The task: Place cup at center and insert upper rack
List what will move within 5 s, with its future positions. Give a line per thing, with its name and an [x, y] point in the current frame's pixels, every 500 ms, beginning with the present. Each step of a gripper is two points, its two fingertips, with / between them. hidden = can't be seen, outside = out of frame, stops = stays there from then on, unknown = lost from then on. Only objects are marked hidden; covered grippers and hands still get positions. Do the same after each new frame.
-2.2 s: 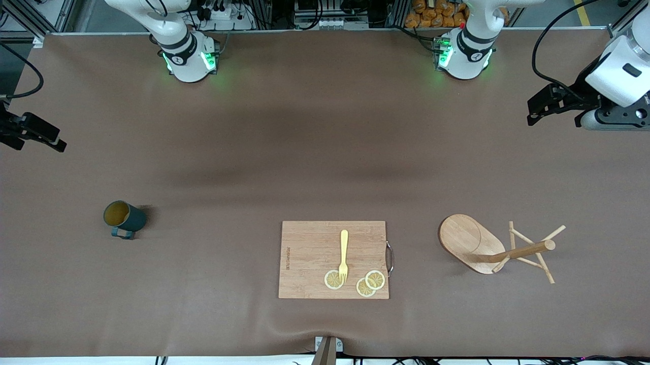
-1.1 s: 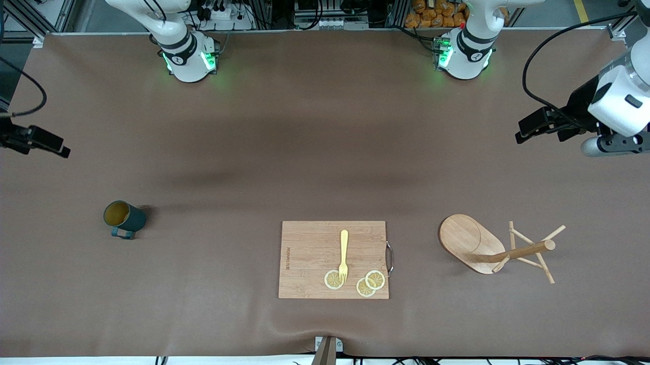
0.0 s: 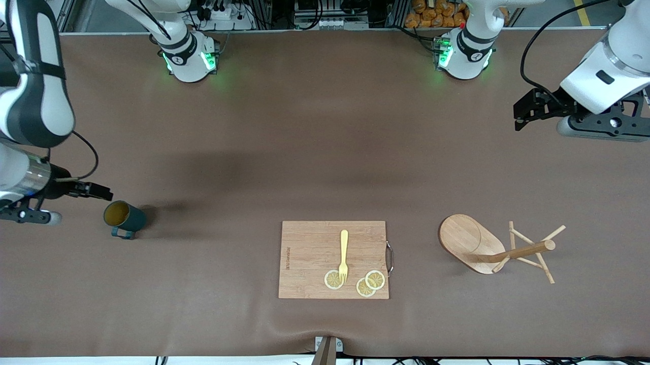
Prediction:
dark teal mug: [125, 218] [125, 218] [125, 218] [125, 218] [125, 218] [126, 218] [132, 212] [175, 195] [227, 175] [272, 157] [301, 149]
robot's left gripper: [518, 128]/[564, 132] [522, 128]/[567, 132] [527, 130]/[572, 133] [527, 131]/[572, 134] [530, 134]/[575, 136] stops
robot's right gripper: [77, 193]/[108, 197] [105, 207]/[133, 209] [113, 212]/[137, 214] [119, 215]/[139, 217] [130, 214]/[140, 216] [131, 215]/[133, 215] [130, 208]/[132, 208] [183, 199]/[184, 200] [231, 177]/[232, 178] [279, 157]/[280, 158] [303, 150]/[304, 151]

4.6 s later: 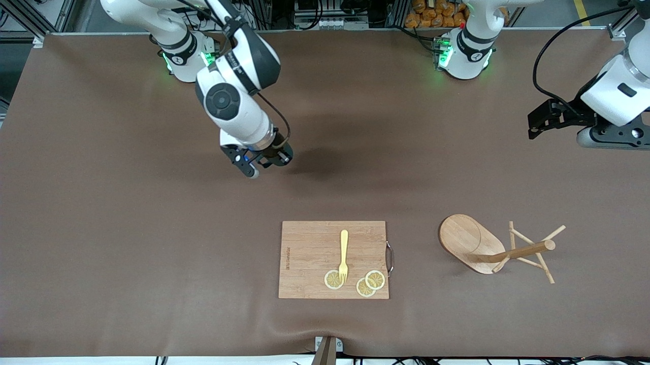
dark teal mug: [278, 154] [305, 148] [320, 151] [335, 155] [342, 156] stops
robot's left gripper: [532, 136]/[577, 138] [532, 136]/[577, 138] [532, 136]/[577, 138] [532, 136]/[577, 138] [531, 136]/[576, 138] [527, 135]/[572, 138] [519, 146]/[562, 149] [502, 152]/[544, 154] [499, 156]/[540, 157] [435, 163]/[473, 162] [372, 163]/[407, 161]
robot's right gripper: [282, 155]/[283, 156] [307, 150]/[308, 151] [335, 163]/[335, 164] [343, 162]/[343, 163] [344, 162]/[344, 163] [345, 161]/[346, 166] [334, 153]/[343, 176] [320, 142]/[331, 170] [277, 148]/[294, 175] [212, 151]/[239, 175] [133, 155]/[169, 168]

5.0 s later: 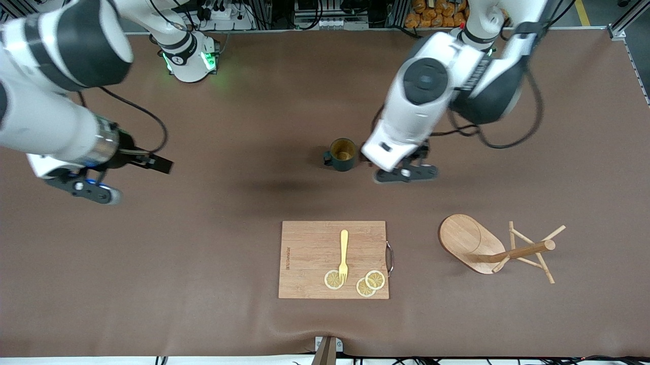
robot's left gripper: [372, 163]/[407, 161] [321, 149]/[353, 145] [298, 143]/[326, 136] [288, 137]/[313, 126] [295, 151]/[316, 138] [302, 159]/[322, 146] [304, 165]/[325, 154] [302, 166]/[326, 156] [304, 169]/[327, 159] [311, 170]/[324, 165] [319, 169]/[321, 169]
robot's right gripper: [133, 155]/[169, 167] [61, 152]/[104, 152] [36, 142]/[80, 141] [12, 138]/[59, 138] outside/[43, 132] outside/[46, 126] stops

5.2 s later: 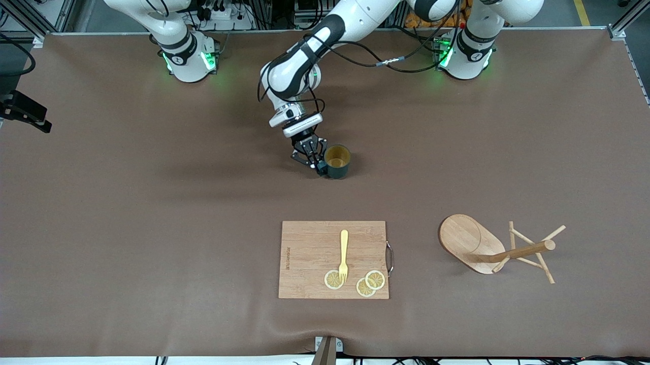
dark teal mug: [336, 162] [358, 170] [382, 163] [421, 173] [430, 174] [460, 189] [476, 209] [491, 218] [502, 222] [503, 224] [506, 227]
robot's left gripper: [320, 173]/[321, 172] [341, 187]/[342, 186] [360, 184]/[361, 183] [394, 190]/[395, 188] [422, 197]/[422, 195] [466, 215]/[466, 213] [474, 236]/[474, 234] [492, 241]/[492, 239] [501, 244]/[501, 242] [506, 247]/[505, 245] [515, 252]/[514, 250]

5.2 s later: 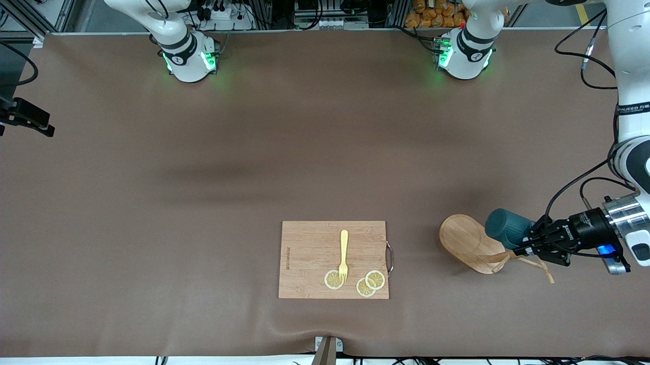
robot's left gripper: [515, 252]/[515, 251] [516, 253]/[516, 252] [524, 262]/[518, 247] [534, 270]/[521, 240] [533, 274]/[520, 244] [530, 274]/[518, 244] [536, 272]/[525, 243] [544, 263]/[541, 235] [542, 241]/[553, 219] [540, 202]/[569, 189] [540, 168]/[578, 166]

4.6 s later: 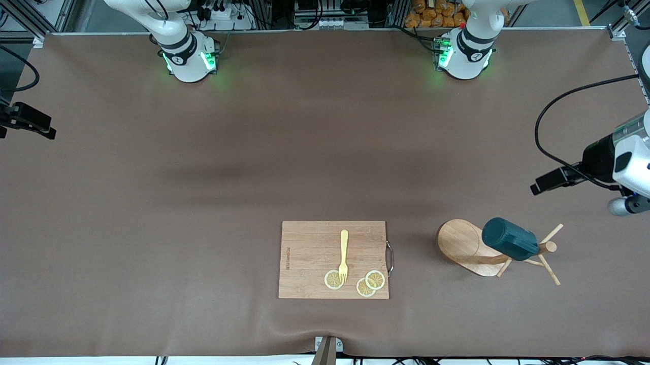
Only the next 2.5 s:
robot's left gripper: [535, 192]/[568, 182] [536, 162]/[576, 161] [509, 125]/[552, 128] [519, 115]/[565, 119] [517, 112]/[563, 115] unknown

